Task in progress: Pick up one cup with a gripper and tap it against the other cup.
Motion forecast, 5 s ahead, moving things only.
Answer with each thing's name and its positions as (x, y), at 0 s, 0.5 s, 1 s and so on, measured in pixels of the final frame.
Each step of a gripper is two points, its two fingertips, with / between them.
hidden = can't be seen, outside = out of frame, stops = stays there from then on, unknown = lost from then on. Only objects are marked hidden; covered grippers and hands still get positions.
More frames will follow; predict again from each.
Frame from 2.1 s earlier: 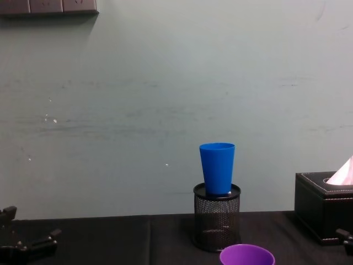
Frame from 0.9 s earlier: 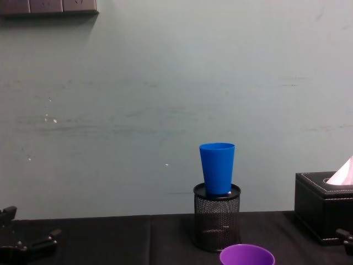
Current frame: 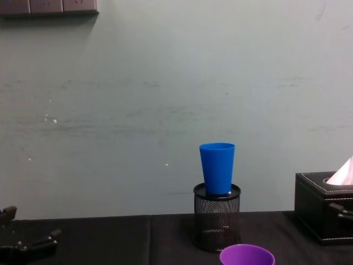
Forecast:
purple plastic cup: (246, 264) (246, 264) (246, 264) (246, 264) (246, 264) (246, 264) (246, 264) (246, 264) (246, 259) (245, 228) (237, 194)
robot's right gripper: (333, 210)/outside (329, 249)/outside outside/(319, 263) outside outside/(256, 254) outside/(247, 249) outside/(245, 250) outside/(243, 252) outside/(243, 248) (221, 210)/(241, 193) (210, 159)/(229, 146)

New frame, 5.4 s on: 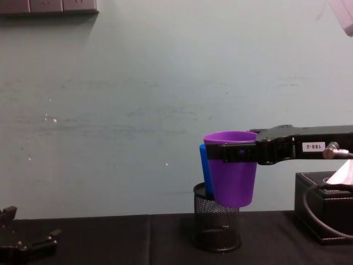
purple plastic cup: (231, 168) (231, 168) (231, 167) (231, 167) (231, 167) (231, 167) (231, 167) (231, 167) (234, 182) (238, 179) (232, 176)
robot's right gripper: (207, 151)/(226, 139) (207, 150)/(226, 139) (207, 150)/(226, 138) (207, 150)/(226, 138) (207, 150)/(226, 138) (207, 150)/(226, 138) (207, 150)/(226, 138) (207, 150)/(226, 138) (208, 164)/(228, 152) (215, 161)/(237, 151) (211, 159)/(233, 153)

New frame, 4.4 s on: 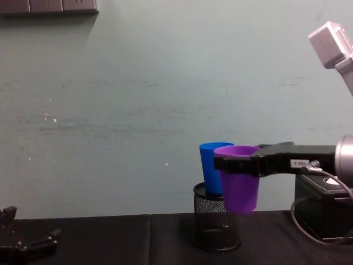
purple plastic cup: (239, 179) (232, 177) (228, 171) (224, 165) (219, 159) (218, 157) stops
robot's right gripper: (215, 162)/(238, 152) (212, 160)/(234, 153) (202, 148)/(224, 142) (202, 147)/(224, 141) (201, 143)/(223, 139) (200, 140)/(221, 135) stops

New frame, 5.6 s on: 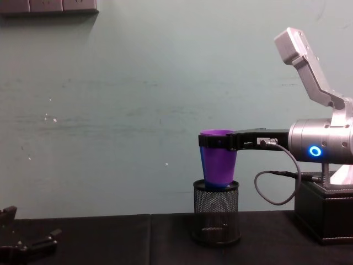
purple plastic cup: (218, 156) (218, 156) (218, 156) (220, 163) (221, 165) (227, 189) (233, 220) (240, 251) (239, 259) (239, 264) (239, 264)
robot's right gripper: (200, 141)/(221, 136) (200, 141)/(221, 136) (200, 141)/(221, 136) (201, 146)/(222, 141) (201, 147)/(223, 142) (209, 162)/(231, 154) (218, 211)/(238, 194) (217, 242)/(237, 224) (217, 252)/(236, 234) (217, 259)/(236, 241) (216, 262)/(237, 242)

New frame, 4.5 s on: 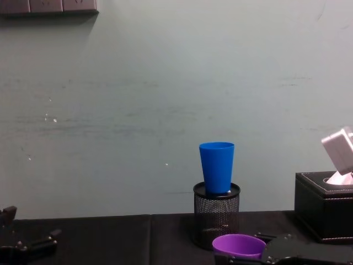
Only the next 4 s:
robot's right gripper: (217, 259)/(236, 241) (216, 262)/(237, 242) (214, 264)/(240, 239) (217, 237)/(244, 214) (255, 190)/(293, 178) (280, 204)/(323, 196) stops

